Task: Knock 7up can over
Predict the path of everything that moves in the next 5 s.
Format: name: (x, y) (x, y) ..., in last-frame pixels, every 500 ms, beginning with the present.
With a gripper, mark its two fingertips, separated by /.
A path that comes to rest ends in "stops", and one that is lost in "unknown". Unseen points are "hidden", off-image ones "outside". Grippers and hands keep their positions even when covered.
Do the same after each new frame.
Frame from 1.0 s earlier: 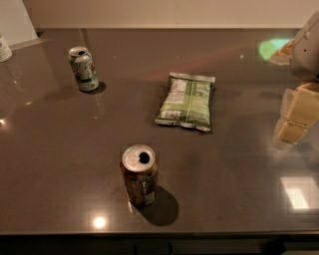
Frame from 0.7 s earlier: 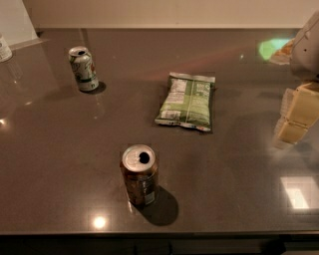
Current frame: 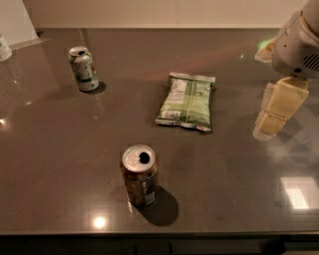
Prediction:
robot gripper: (260, 136)/(257, 57) (235, 122)/(240, 49) (212, 107)/(220, 42) (183, 98)/(194, 41) (157, 93)/(171, 41) (136, 87)/(153, 39) (118, 79)/(141, 36) (102, 78)/(127, 36) (87, 76)/(113, 36) (77, 78)/(103, 39) (69, 80)/(96, 42)

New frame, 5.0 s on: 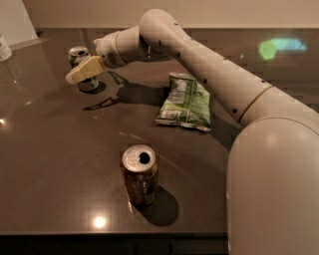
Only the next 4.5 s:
silver and green 7up can: (84, 69) (83, 69) (87, 67) (92, 62) (97, 57) (112, 60) (123, 72) (131, 84) (135, 91) (136, 94)
robot gripper: (69, 80)/(96, 42) (69, 71)/(86, 48) (72, 65)/(85, 50) (77, 61)/(88, 45) (82, 57)/(92, 40) (96, 62)/(104, 46) (111, 77)/(114, 60) (121, 92)/(121, 73) (128, 103)/(124, 83) (131, 108)/(126, 88)

